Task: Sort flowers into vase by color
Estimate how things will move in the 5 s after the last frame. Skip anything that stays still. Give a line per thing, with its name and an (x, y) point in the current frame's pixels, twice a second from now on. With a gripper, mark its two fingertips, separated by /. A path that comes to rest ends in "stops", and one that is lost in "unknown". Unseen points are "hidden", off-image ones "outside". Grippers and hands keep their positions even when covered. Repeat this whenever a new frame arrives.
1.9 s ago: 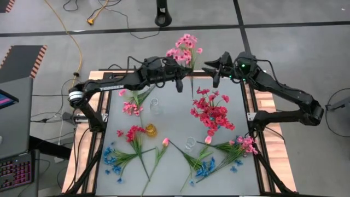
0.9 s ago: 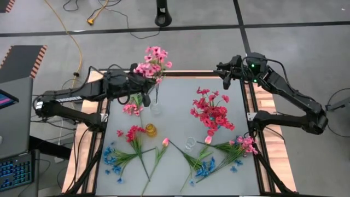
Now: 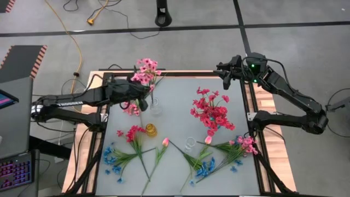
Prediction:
pink flower bunch: (147, 77) (154, 81) (156, 80) (158, 81) (159, 81) stops
white tulip: (137, 102) (137, 102) (137, 102) (137, 102) (137, 102) (137, 102) (137, 102) (137, 102) (137, 101) (135, 96) (132, 90)
robot's left gripper: (153, 88)/(153, 88) (150, 89)/(152, 93) (135, 90)/(139, 95) (127, 92)/(133, 95) (128, 95)/(134, 97) (132, 97)/(137, 99) (134, 96)/(139, 98) (136, 97)/(137, 98) (136, 96)/(136, 96) (135, 89)/(135, 89) (130, 83)/(130, 83)

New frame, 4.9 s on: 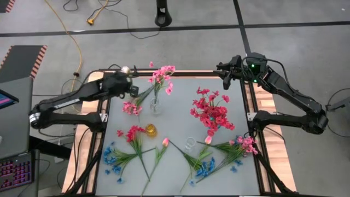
white tulip: (132, 90) (133, 88) (139, 91) (145, 95) (145, 94) (147, 95) (149, 95) (149, 94) (150, 94) (151, 96) (152, 101)
robot's left gripper: (131, 83)/(131, 83) (132, 84)/(132, 84) (140, 92)/(140, 92) (145, 96)/(145, 96) (145, 96)/(145, 96) (147, 97)/(147, 97) (149, 98)/(149, 98) (149, 95)/(149, 95) (149, 96)/(149, 96) (150, 98)/(150, 98) (151, 103)/(151, 103)

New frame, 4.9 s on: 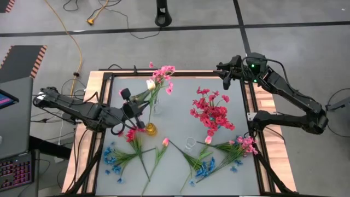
white tulip: (151, 100) (155, 105) (157, 109) stops
pink flower bunch: (137, 100) (137, 100) (137, 100) (137, 100) (137, 100) (137, 100) (137, 100) (137, 100) (137, 100) (132, 91) (124, 86)
robot's left gripper: (151, 102)/(151, 102) (151, 105)/(152, 106) (150, 108)/(151, 113) (142, 95)/(145, 99) (139, 90)/(142, 94) (138, 89)/(143, 94) (138, 92)/(142, 97) (141, 94)/(144, 99) (141, 96)/(143, 100) (137, 91)/(137, 91) (129, 88)/(129, 88)

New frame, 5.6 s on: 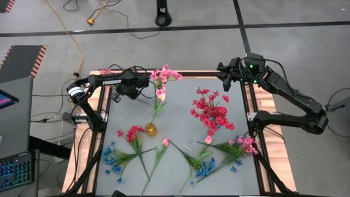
pink flower bunch: (120, 84) (120, 91) (120, 94) stops
robot's left gripper: (119, 90)/(119, 90) (121, 92)/(120, 93) (119, 90)/(119, 94) (123, 103)/(126, 106) (129, 102)/(133, 104) (135, 99)/(138, 99) (133, 97)/(137, 96) (131, 99)/(134, 97) (132, 98)/(134, 96) (131, 99)/(133, 97) (129, 102)/(131, 100)

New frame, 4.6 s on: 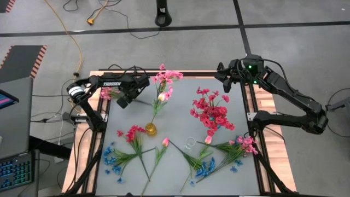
pink flower bunch: (120, 94) (119, 94) (123, 87) (128, 72) (133, 58) (136, 57) (148, 67) (152, 75) (152, 82) (154, 86) (154, 86)
robot's left gripper: (130, 100)/(133, 98) (129, 101)/(131, 99) (128, 97)/(128, 97) (128, 81)/(128, 81) (137, 72)/(137, 72) (145, 77)/(145, 77) (154, 83)/(154, 83) (157, 87)/(158, 88) (154, 88)/(155, 92) (144, 91)/(146, 95) (143, 94)/(144, 98)
robot's right gripper: (214, 77)/(217, 72) (214, 77)/(217, 72) (214, 77)/(217, 72) (214, 77)/(217, 72) (214, 77)/(217, 72) (214, 77)/(217, 72) (214, 77)/(217, 72) (214, 77)/(217, 72) (214, 77)/(217, 72) (219, 75)/(222, 70) (230, 85)/(232, 80)

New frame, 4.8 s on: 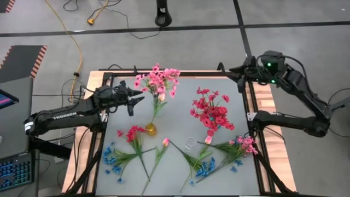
robot's right gripper: (226, 76)/(229, 71) (235, 95)/(237, 91) (236, 109)/(239, 107) (232, 124)/(236, 122) (236, 145)/(239, 144) (228, 163)/(231, 160) (227, 171)/(227, 166) (223, 169)/(223, 164) (225, 170)/(224, 161) (224, 169)/(223, 160) (223, 167)/(222, 160)

